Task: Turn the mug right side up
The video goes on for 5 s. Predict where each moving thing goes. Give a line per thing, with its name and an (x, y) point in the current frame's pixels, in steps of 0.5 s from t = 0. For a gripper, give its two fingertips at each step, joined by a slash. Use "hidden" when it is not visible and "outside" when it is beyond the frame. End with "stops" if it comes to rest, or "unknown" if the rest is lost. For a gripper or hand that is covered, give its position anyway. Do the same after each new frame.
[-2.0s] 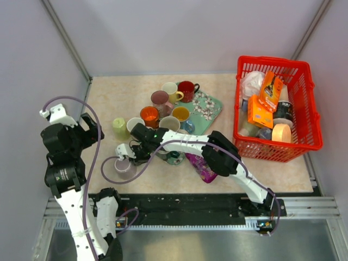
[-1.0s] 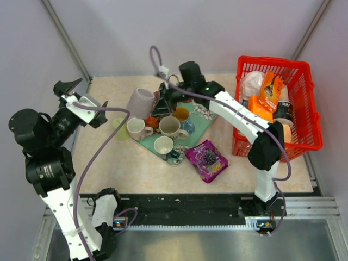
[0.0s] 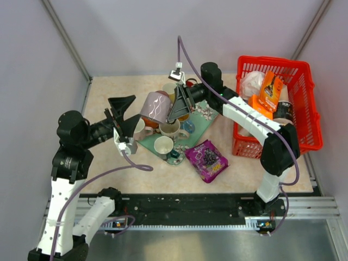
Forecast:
lilac mug with black handle: (157, 108) (158, 107) (159, 103) (144, 143) (136, 165) (134, 172) (134, 172) (134, 172) (134, 172) (132, 174) (134, 168)
robot's left gripper: (136, 97)/(141, 114) (145, 103)/(148, 113) (148, 96)/(148, 96) (138, 128)/(138, 128) (126, 164)/(126, 165) (125, 164)/(129, 168) (112, 144)/(124, 150) (77, 138)/(91, 129) (72, 139)/(86, 129) (68, 136)/(82, 126) (53, 130)/(71, 120)
robot's right gripper: (167, 120)/(167, 120) (167, 119)/(167, 119) (164, 119)/(164, 119) (175, 112)/(174, 112) (183, 108)/(193, 99) (187, 112)/(197, 103) (178, 133)/(184, 119) (156, 162)/(154, 146) (148, 177)/(147, 164) (146, 176)/(146, 172) (147, 170)/(147, 168)

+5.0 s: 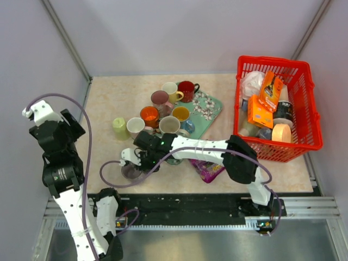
lilac mug with black handle: (133, 172) (153, 110) (188, 88) (190, 99) (191, 106) stops
light green faceted mug: (121, 129) (121, 129) (121, 129) (121, 129) (121, 129) (121, 129) (121, 129) (121, 129) (119, 141) (118, 157) (126, 163)
robot's left gripper: (55, 131)/(72, 121) (56, 108)/(74, 101) (65, 106)/(81, 100) (67, 111)/(83, 105) (68, 112)/(83, 107) (71, 114)/(85, 108) (88, 119)/(102, 113) (109, 115)/(120, 111) (116, 122)/(122, 120) (117, 147)/(119, 146) (131, 154)/(133, 155)
robot's right gripper: (147, 171)/(147, 169) (165, 116)/(166, 114) (197, 97)/(198, 95) (199, 109)/(200, 107) (198, 117)/(200, 115) (196, 118)/(200, 116) (195, 115)/(205, 107) (198, 111)/(210, 99) (199, 115)/(211, 104) (198, 116)/(209, 104) (198, 117)/(208, 105)

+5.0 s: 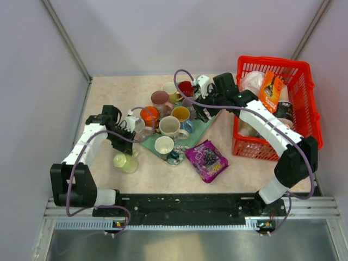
light green faceted mug: (126, 163) (131, 169) (132, 170) (132, 170) (132, 171) (131, 172) (136, 139) (143, 106) (144, 114) (144, 113) (140, 112)
robot's left gripper: (130, 153)/(132, 154) (136, 158)/(141, 164) (111, 123)/(127, 129) (90, 131)/(109, 123) (88, 134)/(107, 125) (89, 134)/(108, 125) (73, 110)/(100, 112) (102, 107)/(117, 129) (114, 109)/(124, 123) (120, 115)/(128, 129) (123, 115)/(129, 127)
robot's right gripper: (198, 117)/(208, 105) (198, 119)/(209, 107) (185, 123)/(189, 107) (150, 158)/(144, 141) (145, 172)/(138, 158) (142, 170)/(142, 168) (139, 157)/(139, 155) (148, 122)/(148, 121) (153, 132)/(152, 131) (153, 130)/(152, 130) (149, 130)/(149, 130)

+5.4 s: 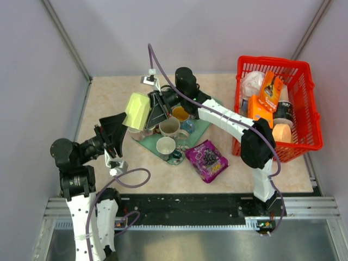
light green faceted mug: (138, 111) (136, 111) (128, 136) (123, 166) (128, 172) (131, 168) (133, 161) (133, 159) (132, 160) (131, 161) (129, 164)
robot's left gripper: (126, 113)/(129, 120) (132, 113)/(133, 113) (115, 125)/(115, 125) (118, 162)/(118, 162) (123, 164)/(123, 164) (125, 160)/(126, 160) (128, 153)/(128, 153) (122, 148)/(129, 153) (85, 131)/(103, 130) (69, 138)/(83, 127) (67, 138)/(81, 127)
robot's right gripper: (145, 129)/(144, 128) (146, 128)/(141, 125) (157, 116)/(155, 114) (159, 114)/(162, 107) (163, 118)/(169, 109) (169, 125)/(176, 114) (169, 130)/(176, 118) (168, 134)/(174, 121) (154, 150)/(152, 134) (147, 163)/(143, 152) (142, 163)/(141, 161)

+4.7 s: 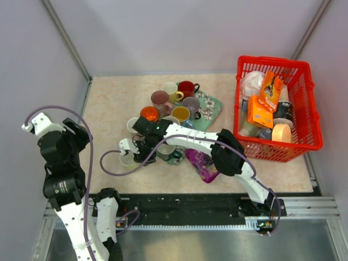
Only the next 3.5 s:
light green faceted mug: (130, 162) (143, 145) (173, 104) (195, 78) (200, 87) (205, 96) stops
robot's left gripper: (68, 138)/(82, 127) (62, 136)/(76, 124) (48, 117)/(64, 107) (60, 109)/(75, 102) (63, 109)/(78, 102) (66, 108)/(80, 102) (67, 110)/(82, 104) (73, 109)/(95, 103)
robot's right gripper: (144, 166)/(141, 158) (143, 160)/(142, 158) (169, 100)/(170, 98) (200, 88)/(202, 87) (208, 97)/(210, 97) (208, 104)/(210, 104) (203, 106)/(214, 102) (204, 71)/(224, 68)

